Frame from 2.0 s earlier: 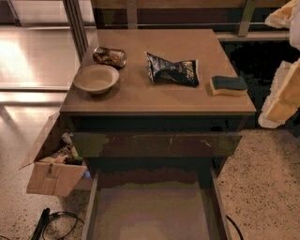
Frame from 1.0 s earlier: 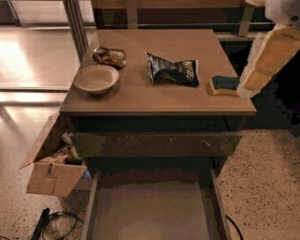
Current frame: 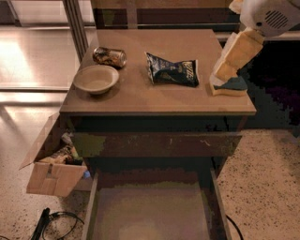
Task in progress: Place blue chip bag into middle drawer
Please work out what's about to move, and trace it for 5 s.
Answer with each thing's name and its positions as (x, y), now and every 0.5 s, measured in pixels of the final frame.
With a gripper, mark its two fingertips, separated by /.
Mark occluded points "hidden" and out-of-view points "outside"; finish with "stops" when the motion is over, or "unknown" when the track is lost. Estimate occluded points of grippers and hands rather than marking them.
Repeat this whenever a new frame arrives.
robot gripper: (214, 83)/(231, 7) (206, 82)/(222, 8) (187, 82)/(203, 17) (179, 86)/(194, 30) (176, 86)/(189, 36) (172, 86)/(183, 39) (165, 89)/(178, 45) (163, 88)/(174, 50) (161, 81)/(167, 60) (164, 74)/(165, 65) (166, 71)/(166, 64)

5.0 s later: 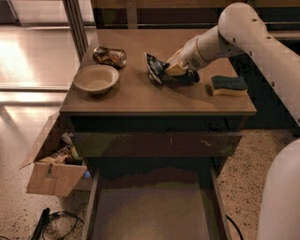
blue chip bag: (172, 71) (180, 71) (188, 71) (195, 74) (202, 82) (198, 105) (195, 143) (181, 178) (166, 197) (166, 194) (161, 193)
robot gripper: (166, 71)/(166, 64) (175, 69)/(176, 61) (185, 67)/(186, 58) (193, 69)/(195, 58) (200, 76)/(202, 65) (197, 100)/(198, 88) (195, 142)/(194, 128) (182, 178)/(179, 165) (167, 199)/(165, 186) (167, 196)/(165, 184) (161, 194)/(160, 183)

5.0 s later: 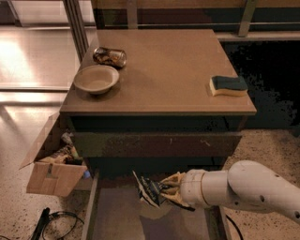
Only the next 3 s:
blue chip bag: (161, 193) (158, 196) (155, 198) (157, 202) stops
robot gripper: (161, 194)/(160, 183) (157, 195)/(157, 186) (153, 197)/(153, 188) (155, 200)/(155, 192) (154, 201)/(155, 193) stops

